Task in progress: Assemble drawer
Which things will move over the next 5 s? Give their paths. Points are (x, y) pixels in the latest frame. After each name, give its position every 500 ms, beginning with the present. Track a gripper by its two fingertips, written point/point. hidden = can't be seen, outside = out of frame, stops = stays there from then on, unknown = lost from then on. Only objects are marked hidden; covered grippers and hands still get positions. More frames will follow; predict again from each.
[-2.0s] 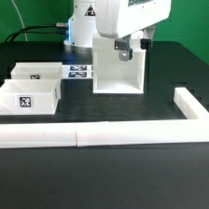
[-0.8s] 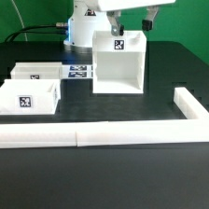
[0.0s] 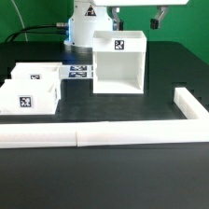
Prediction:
white drawer housing: (119, 62) (119, 62) (119, 62) (119, 62) (120, 62) (121, 63) (123, 69) (132, 78) (138, 84) (134, 84) (138, 80)
gripper: (122, 30)/(152, 29) (122, 31)/(152, 29) (125, 34)/(154, 33) (130, 41)/(158, 40) (142, 43)/(147, 43) (144, 43)/(145, 43) (146, 49)/(148, 49) (159, 59)/(161, 59) (162, 61)/(164, 61) (165, 61)/(167, 60) (168, 62)/(170, 62)

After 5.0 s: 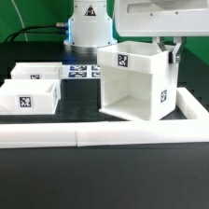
white drawer housing: (138, 80) (146, 79) (152, 78) (156, 79) (163, 86) (169, 91) stops
gripper: (168, 62)/(170, 62) (174, 60)/(175, 61) (173, 61)/(174, 62) (171, 64)/(172, 65) (183, 73)/(184, 73) (187, 76)/(188, 77) (184, 73)/(195, 78) (180, 70)/(199, 77) (163, 45)/(195, 45) (141, 49)/(183, 47) (132, 50)/(174, 44)

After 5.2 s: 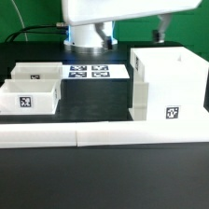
white drawer with knob: (29, 97) (29, 97) (29, 97) (29, 97) (29, 97) (29, 97) (29, 97) (29, 97) (28, 96) (34, 95) (40, 93)
gripper: (110, 48)/(150, 42) (73, 51)/(111, 46) (70, 50)/(107, 46) (45, 67)/(80, 65) (37, 79)/(71, 77) (36, 86)/(69, 84) (38, 98)/(70, 97) (45, 98)/(65, 97) (54, 98)/(56, 98) (54, 98)/(56, 98) (69, 91)/(71, 90)

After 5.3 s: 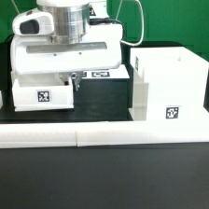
white drawer with knob: (43, 92) (55, 95) (66, 98) (77, 101) (79, 102) (80, 102) (88, 103) (97, 105) (107, 107) (112, 108) (115, 108)
gripper: (68, 91)/(70, 91) (73, 92)/(75, 91) (74, 93)/(75, 92) (77, 94)/(78, 93) (74, 95)/(74, 94) (76, 97)/(76, 96) (81, 98)/(81, 97) (83, 101)/(83, 100) (94, 104)/(94, 103) (96, 104)/(96, 103) (102, 103)/(101, 102)

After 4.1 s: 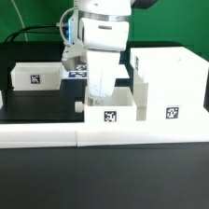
white drawer with knob: (109, 108) (112, 108) (116, 109) (118, 109) (120, 109) stops
gripper: (97, 104)/(97, 103) (97, 104)/(97, 103) (101, 103)/(101, 103) (105, 105)/(105, 104) (106, 106)/(106, 105) (105, 106)/(105, 105) (106, 107)/(106, 106) stops

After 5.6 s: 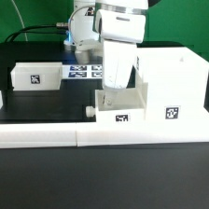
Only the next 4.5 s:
white drawer with knob: (120, 110) (120, 110) (120, 110) (120, 110) (122, 110) (127, 110) (129, 109) (129, 109) (129, 109) (143, 109)
gripper: (109, 105)/(107, 94) (102, 92)/(101, 83) (88, 91)/(87, 82) (64, 97)/(63, 86) (72, 109)/(71, 96) (88, 112)/(87, 99) (89, 111)/(89, 98) (89, 110)/(85, 96) (89, 110)/(85, 96) (112, 112)/(104, 98)

